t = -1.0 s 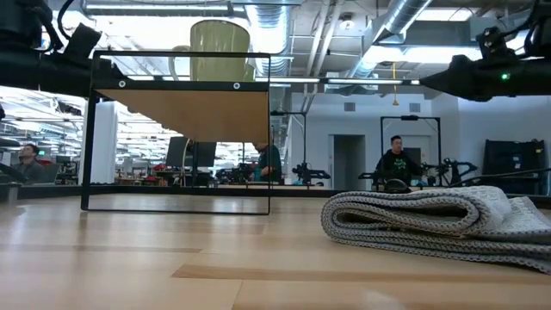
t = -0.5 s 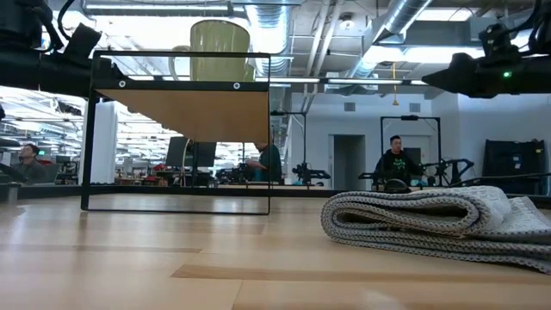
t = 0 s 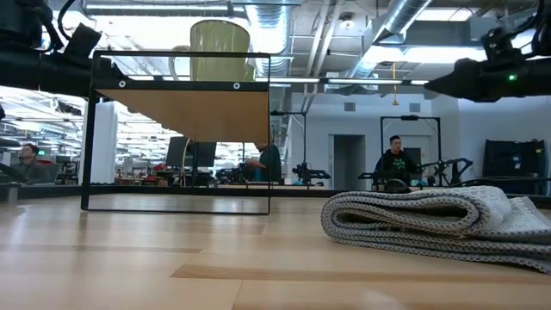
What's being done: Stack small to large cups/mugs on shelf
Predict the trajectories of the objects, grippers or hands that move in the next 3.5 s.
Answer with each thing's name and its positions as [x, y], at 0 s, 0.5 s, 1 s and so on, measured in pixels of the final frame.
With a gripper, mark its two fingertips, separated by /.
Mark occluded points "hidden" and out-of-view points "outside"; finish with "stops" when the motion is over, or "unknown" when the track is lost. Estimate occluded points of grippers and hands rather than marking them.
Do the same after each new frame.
robot's right gripper: [425, 85]/[435, 87] [424, 103]/[433, 104] stops

